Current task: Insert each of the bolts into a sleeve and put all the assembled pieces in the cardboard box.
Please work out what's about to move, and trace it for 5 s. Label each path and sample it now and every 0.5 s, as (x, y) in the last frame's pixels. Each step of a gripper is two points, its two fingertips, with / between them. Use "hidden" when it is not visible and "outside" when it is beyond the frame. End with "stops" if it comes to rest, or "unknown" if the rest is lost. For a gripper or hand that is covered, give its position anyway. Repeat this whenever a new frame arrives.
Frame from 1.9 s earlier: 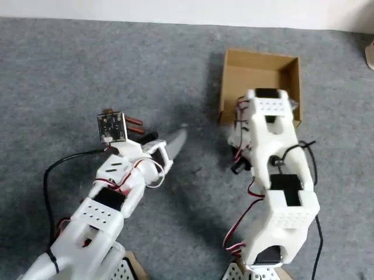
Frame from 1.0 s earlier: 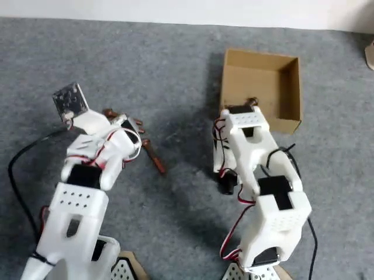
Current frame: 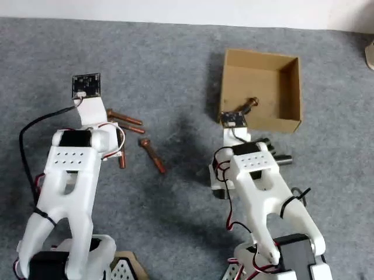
copper bolt: (121, 150) (121, 150) (121, 150) (121, 150) (123, 150) (127, 150) (127, 153) (132, 147) (138, 126) (145, 124) (151, 125)
black sleeve: (222, 194) (222, 194) (220, 195) (220, 195) (219, 197) (217, 199) hidden (207, 144) (193, 158) (187, 159) (184, 159)
left gripper: (99, 134)/(116, 134) (105, 134)/(123, 135) (109, 133)/(127, 134) (112, 137)/(128, 137) (117, 138)/(130, 139) (123, 138)/(131, 139) (124, 141)/(131, 141) (128, 133)/(136, 134) (133, 115)/(142, 115) (141, 113)/(151, 111) (147, 114)/(157, 112)
right gripper: (222, 188)/(224, 198) (222, 188)/(224, 198) (219, 190)/(221, 200) (219, 190)/(221, 200) (218, 191)/(221, 201) (216, 193)/(219, 203) (214, 183)/(222, 184) (204, 146)/(213, 145) (186, 154)/(196, 150) (180, 155)/(191, 151) (177, 156)/(187, 150)

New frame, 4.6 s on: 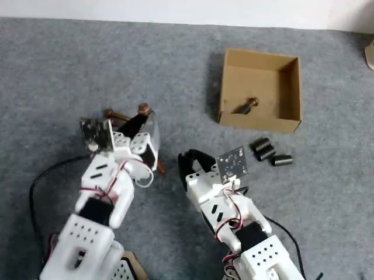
copper bolt: (147, 124) (152, 125) (158, 126) (164, 127) (172, 130) (171, 133) (172, 132) (167, 129) (158, 124) (153, 122) (164, 131)
black sleeve: (187, 159) (183, 159) (180, 160) (177, 160) (179, 159) (183, 158) (182, 158) (179, 157) (176, 155) stops
left gripper: (143, 114)/(153, 111) (148, 115)/(158, 112) (153, 115)/(164, 113) (159, 117)/(170, 114) (164, 121)/(176, 118) (163, 124)/(174, 122) (163, 123)/(175, 120) (158, 119)/(170, 116) (149, 112)/(161, 109) (144, 109)/(155, 106) (156, 119)/(167, 117)
right gripper: (180, 155)/(191, 150) (177, 156)/(186, 150) (174, 157)/(182, 150) (171, 158)/(179, 150) (173, 157)/(182, 149) (176, 155)/(185, 147) (176, 155)/(184, 147) (173, 154)/(181, 146) (168, 152)/(177, 144) stops

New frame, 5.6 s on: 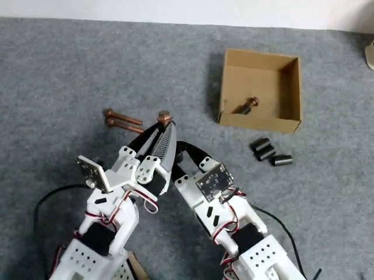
copper bolt: (168, 133) (165, 129) (164, 128) (163, 128) (166, 131) (171, 135) (179, 140) (187, 146) (212, 145) (225, 150) (230, 137)
black sleeve: (176, 155) (176, 154) hidden hidden hidden hidden (179, 148) (186, 146) (212, 145) (225, 151) (227, 149)
left gripper: (161, 123)/(172, 121) (158, 118)/(170, 116) (157, 118)/(169, 116) (156, 118)/(168, 117) (160, 122)/(172, 121) (164, 126)/(177, 126) (164, 125)/(190, 134) (160, 123)/(190, 133) (140, 118)/(153, 119) (126, 118)/(130, 118) (126, 120)/(131, 119)
right gripper: (169, 150)/(178, 142) (168, 149)/(177, 141) (164, 151)/(173, 143) (158, 155)/(166, 145) (161, 153)/(169, 144) (166, 149)/(175, 141) (171, 144)/(184, 137) (179, 141)/(192, 134) (205, 139)/(218, 135) (217, 145)/(231, 143) (223, 133)/(237, 130)

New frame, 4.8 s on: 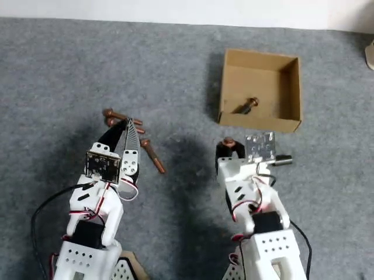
copper bolt: (227, 149) (235, 119) (243, 89) (240, 83) (236, 100) (235, 102) (234, 103) stops
black sleeve: (227, 149) hidden hidden hidden hidden hidden hidden (232, 106) stops
right gripper: (220, 143)/(234, 141) (228, 116)/(241, 114) (236, 89)/(248, 86) (234, 83)/(246, 82) (230, 102)/(245, 101) (245, 108)/(259, 111) (261, 113)/(273, 120) (273, 120)/(283, 131) (272, 134)/(281, 147) (271, 147)/(280, 163) (278, 145)/(284, 161)

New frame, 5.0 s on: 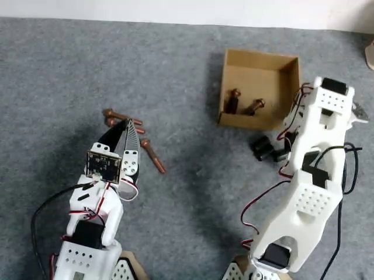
black sleeve: (281, 155) (281, 155) (279, 155) (273, 155) (264, 155) (253, 168) (244, 180) (231, 183) hidden hidden hidden
black sleeve: (265, 152) (265, 152) (265, 152) (261, 153) (253, 155) hidden hidden hidden hidden hidden hidden
left gripper: (126, 120)/(131, 119) (126, 120)/(131, 119) (126, 120)/(131, 119) (126, 120)/(131, 119) (127, 123)/(131, 123) (127, 132)/(131, 132) (120, 131)/(124, 131) (123, 134)/(129, 135) (136, 134)/(144, 135) (144, 134)/(155, 135) (133, 136)/(146, 131)
right gripper: (278, 145)/(284, 161) (276, 147)/(281, 162) (274, 148)/(279, 162) (269, 148)/(273, 161) (260, 150)/(265, 161) (248, 163)/(253, 174) (239, 176)/(246, 185) (229, 177)/(235, 186) (231, 174)/(239, 181) (233, 171)/(242, 177) (233, 171)/(242, 177)

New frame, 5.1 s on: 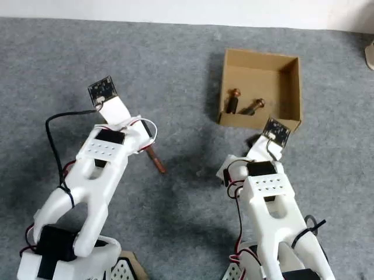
copper bolt: (152, 156) (152, 156) (153, 155) (155, 153) (155, 154) (153, 156) (152, 155) (158, 144) (168, 127) (178, 114) (181, 116)
black sleeve: hidden hidden hidden hidden hidden hidden (228, 155) (224, 151) (216, 146) (208, 143) (200, 148)
left gripper: (131, 136)/(144, 131) (132, 138)/(147, 132) (135, 141)/(150, 134) (138, 145)/(153, 139) (142, 148)/(154, 143) (144, 149)/(153, 146) (146, 146)/(154, 144) (153, 134)/(162, 133) (165, 117)/(174, 117) (175, 104)/(184, 105) (177, 106)/(188, 105)
right gripper: (233, 171)/(242, 177) (233, 171)/(242, 177) (233, 171)/(242, 177) (233, 171)/(242, 177) (233, 171)/(242, 177) (232, 169)/(242, 174) (226, 159)/(237, 160) (217, 149)/(229, 148) (209, 143)/(222, 141) (201, 139)/(214, 136) (193, 145)/(206, 141)

